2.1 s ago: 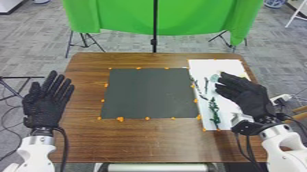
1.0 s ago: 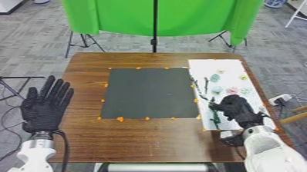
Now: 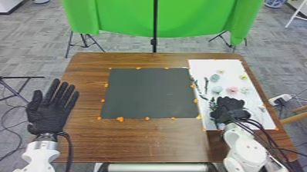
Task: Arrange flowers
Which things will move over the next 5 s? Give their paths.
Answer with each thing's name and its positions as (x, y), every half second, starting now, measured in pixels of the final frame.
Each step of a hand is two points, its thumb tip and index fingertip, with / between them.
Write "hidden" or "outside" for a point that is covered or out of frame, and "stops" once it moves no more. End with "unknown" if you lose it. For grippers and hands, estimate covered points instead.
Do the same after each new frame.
leafy green sprig: (214, 113) (216, 112) (211, 106) (184, 99) hidden (127, 107) (128, 108) (126, 108) (123, 108) (120, 107) (120, 107)
left: (38, 91)/(57, 80) (39, 92)/(58, 81) (32, 94)/(51, 82) (25, 93)/(46, 80) (39, 85)/(58, 74) (46, 82)/(64, 72) (41, 86)/(59, 75) (38, 89)/(56, 78) (39, 90)/(56, 79) (40, 92)/(57, 81) (35, 95)/(52, 84)
right: (212, 115)/(218, 101) (214, 110)/(217, 100) (210, 104)/(215, 97) (176, 94)/(182, 89) (143, 99)/(147, 92) (128, 101)/(134, 93) (129, 105)/(137, 96) (137, 103)/(146, 93) (146, 96)/(156, 86) (154, 88)/(166, 78) (220, 99)/(233, 92)

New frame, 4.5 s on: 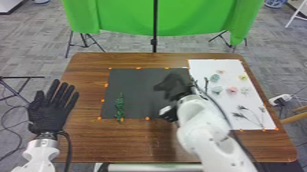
thin branched sprig with olive tufts: (250, 117) (250, 117) (249, 117) (247, 114) (226, 101) (181, 80) (151, 94) (146, 104) stops
left: (40, 92)/(57, 81) (35, 95)/(52, 84) (34, 95)/(51, 84) (37, 92)/(55, 80) (41, 92)/(58, 81) (48, 92)/(64, 82) (59, 81)/(75, 72) (63, 78)/(79, 70) (59, 81)/(75, 73) (47, 88)/(63, 78) (48, 94)/(65, 84)
right: (154, 88)/(166, 78) (220, 99)/(233, 92) (255, 110)/(267, 104) (249, 113)/(256, 107) (227, 100)/(233, 93) (181, 79)/(187, 72) (153, 94)/(158, 87) (145, 103)/(150, 96) (145, 105)/(152, 96) (147, 102)/(156, 93) (154, 114)/(161, 103)

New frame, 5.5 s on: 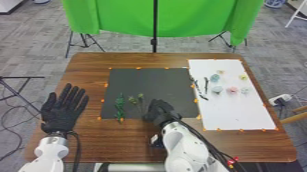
dark forked sprig: (200, 88) (200, 88) (200, 88) (200, 88) (199, 89) (197, 91) (186, 99) (182, 101) (183, 100) (182, 101) (181, 103)
left: (53, 94)/(69, 85) (48, 97)/(65, 87) (46, 98)/(63, 88) (47, 99)/(64, 89) (50, 99)/(67, 89) (53, 99)/(70, 89) stops
right: (144, 118)/(151, 107) (176, 97)/(185, 89) (191, 88)/(201, 78) (197, 85)/(205, 74) (197, 86)/(201, 76) (194, 88)/(196, 80) (182, 98)/(186, 90) (178, 102)/(183, 93) (180, 101)/(185, 92) (180, 102)/(185, 93) (182, 105)/(186, 95)

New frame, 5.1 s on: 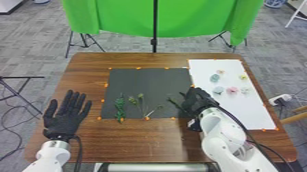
dark forked sprig: (180, 103) (178, 104) (175, 105) (174, 106) (173, 106) (173, 106) (173, 106) (173, 106) hidden (173, 106) (173, 106)
pale blue flower: (218, 90) (218, 90) (218, 90) (218, 90) (218, 90) hidden hidden hidden (125, 86) (104, 103) (106, 106)
left: (54, 100)/(71, 91) (54, 100)/(71, 91) (55, 100)/(71, 90) (54, 100)/(70, 90) (53, 100)/(69, 90) (52, 100)/(67, 90) (51, 99)/(66, 89) (47, 98)/(63, 88) (42, 95)/(59, 85) (44, 89)/(60, 80) (46, 89)/(62, 80)
right: (182, 106)/(186, 96) (178, 107)/(183, 96) (174, 108)/(179, 96) (173, 105)/(177, 95) (194, 93)/(200, 82) (207, 87)/(213, 77) (206, 90)/(209, 81) (177, 86)/(178, 77) (122, 87)/(120, 76) (101, 104)/(98, 91) (101, 106)/(99, 92)

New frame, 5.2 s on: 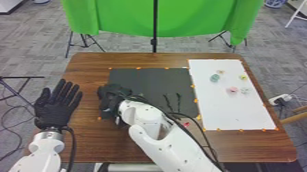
pink flower: (232, 90) (232, 90) (232, 90) hidden hidden (173, 73) hidden hidden hidden (122, 89) (122, 89)
left: (47, 89)/(63, 80) (42, 94)/(59, 85) (35, 99)/(52, 88) (35, 99)/(52, 88) (37, 98)/(54, 88) (37, 98)/(55, 87) (41, 91)/(58, 81) (45, 85)/(61, 75) (47, 86)/(63, 75) (44, 91)/(61, 81) (41, 98)/(57, 88)
right: (101, 107)/(99, 93) (121, 83)/(119, 61) (225, 82)/(229, 71) (226, 92)/(229, 83) (226, 92)/(229, 84) (183, 79)/(183, 70) (129, 83)/(126, 72) (119, 89)/(115, 77) (117, 91)/(114, 78) (165, 74)/(165, 60) (230, 83)/(232, 71)

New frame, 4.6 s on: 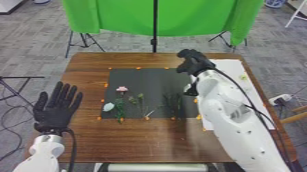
small whitish flower cluster: (245, 91) (245, 91) (244, 91) (203, 92) (162, 92) (130, 92) (130, 94) (131, 95) (134, 93) (137, 91) (139, 100)
left: (44, 93)/(60, 83) (40, 99)/(57, 89) (41, 100)/(58, 89) (46, 97)/(62, 87) (50, 94)/(67, 85) (54, 92)/(70, 82) (54, 91)/(70, 81) (53, 90)/(70, 80) (53, 90)/(69, 81) stops
right: (177, 70)/(178, 55) (243, 86)/(246, 75) (241, 93)/(243, 85) (202, 92)/(202, 84) (163, 92)/(161, 83) (132, 92)/(129, 82) (132, 94)/(130, 84) (133, 97)/(131, 86) (134, 96)/(134, 86) (136, 96)/(138, 85) (137, 97)/(138, 85)

